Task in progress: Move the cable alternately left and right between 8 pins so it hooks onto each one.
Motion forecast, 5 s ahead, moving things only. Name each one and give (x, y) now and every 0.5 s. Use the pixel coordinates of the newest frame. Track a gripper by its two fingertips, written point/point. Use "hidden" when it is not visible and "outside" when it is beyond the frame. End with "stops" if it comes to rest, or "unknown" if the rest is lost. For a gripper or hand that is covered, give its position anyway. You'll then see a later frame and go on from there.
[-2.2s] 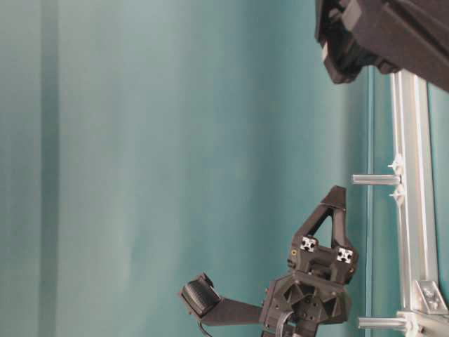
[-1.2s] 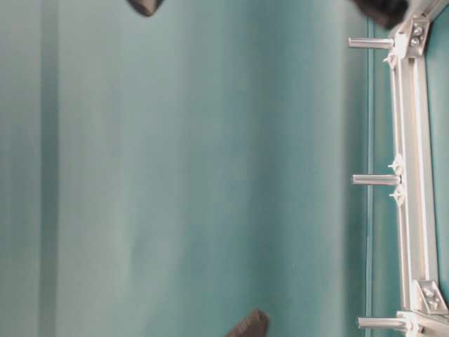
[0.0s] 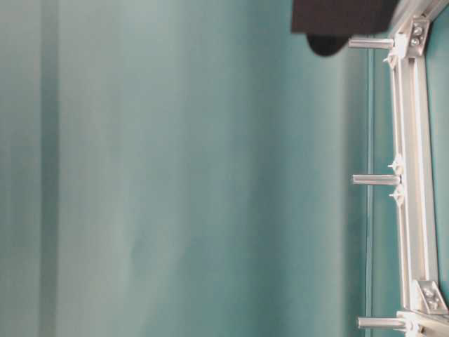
white cable: hidden hidden hidden (446, 58) hidden (441, 204) hidden hidden hidden hidden hidden
robot's right gripper: outside outside outside outside (445, 134)/(444, 121) (414, 207)/(415, 192) outside outside outside outside outside

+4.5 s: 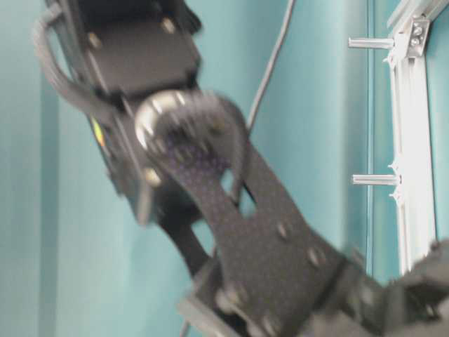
white cable: hidden hidden hidden hidden (432, 259) (421, 289) hidden hidden hidden (374, 327) (377, 315)
robot's right gripper: outside outside outside outside (411, 266)/(412, 250) (394, 305)/(393, 289) outside outside outside outside/(352, 332) (348, 305)/(352, 291)

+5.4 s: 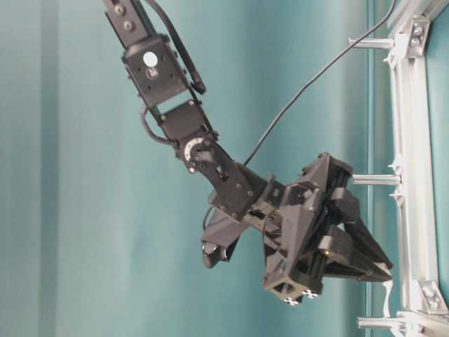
white cable: (387, 308) (380, 302) (379, 296) (375, 301) (372, 305) (378, 292) (391, 265) (388, 240) (382, 216) (375, 192) (381, 190)
robot's right gripper: (381, 282)/(384, 267) (376, 266)/(380, 251) (382, 244)/(386, 230) (382, 252)/(386, 237) (387, 256)/(391, 241) (382, 269)/(387, 254) (417, 174)/(418, 160) (395, 102)/(396, 89) (371, 50)/(371, 38) (355, 26)/(353, 14) (342, 14)/(338, 4)

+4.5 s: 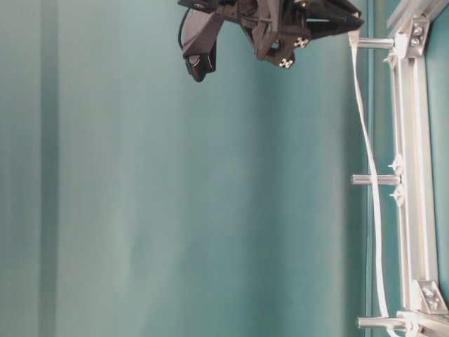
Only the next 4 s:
white cable: (375, 192) (381, 190) (386, 189) (390, 189) (392, 192) (392, 191) (391, 187) stops
robot's right gripper: (355, 26)/(353, 14) (342, 14)/(338, 4) (360, 14)/(356, 4) (392, 4)/outside (389, 17)/(389, 5) (381, 18)/(382, 5) (382, 26)/outside (377, 22)/outside (330, 11)/outside

